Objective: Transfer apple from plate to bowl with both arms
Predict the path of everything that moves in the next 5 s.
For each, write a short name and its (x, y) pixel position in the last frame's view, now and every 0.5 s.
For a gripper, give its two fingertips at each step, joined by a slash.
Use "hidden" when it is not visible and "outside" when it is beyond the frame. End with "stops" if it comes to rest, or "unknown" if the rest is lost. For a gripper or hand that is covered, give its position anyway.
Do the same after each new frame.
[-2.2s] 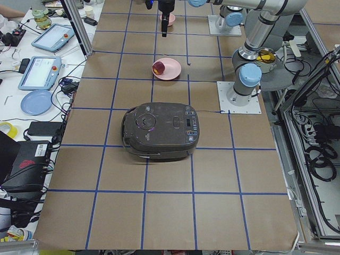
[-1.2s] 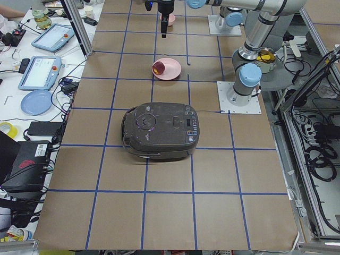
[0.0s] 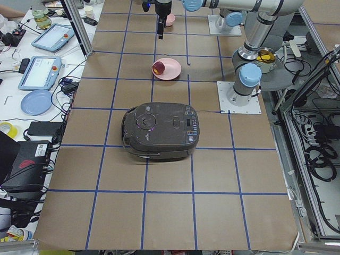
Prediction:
red apple: (158, 68) (158, 68) (158, 68) (158, 68) (158, 68) (158, 68) (158, 68) (158, 68) (158, 67) (158, 62) (157, 56)
small pink bowl: (168, 20) (168, 20) (168, 20) hidden hidden hidden hidden (166, 19) (165, 19) (165, 24) (166, 31)
left gripper: (160, 39)/(160, 36) (159, 39)/(159, 36) (158, 40)/(158, 37) (157, 48)/(155, 44) (155, 56)/(153, 52) (154, 63)/(151, 59) (155, 67)/(154, 62) (156, 71)/(157, 66) (155, 70)/(158, 65) (155, 65)/(157, 60) (155, 58)/(157, 54)
right gripper: outside outside outside outside outside (164, 10)/(164, 7) (165, 13)/(164, 10) (166, 15)/(165, 14) (165, 16)/(165, 14) outside outside

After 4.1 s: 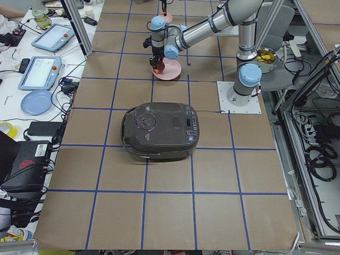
red apple: (158, 67) (158, 60) (157, 54) (157, 47) (161, 40) (163, 39) (165, 39) stops
small pink bowl: (165, 19) (165, 26) (166, 33) (167, 41) stops
left gripper: (155, 70)/(158, 65) (155, 63)/(157, 58) (155, 56)/(157, 52) (155, 49)/(156, 45) (160, 42)/(161, 38) (162, 41)/(163, 37) (165, 41)/(165, 37) (166, 41)/(166, 37) (162, 41)/(162, 37) (157, 40)/(158, 37) (155, 40)/(156, 37)

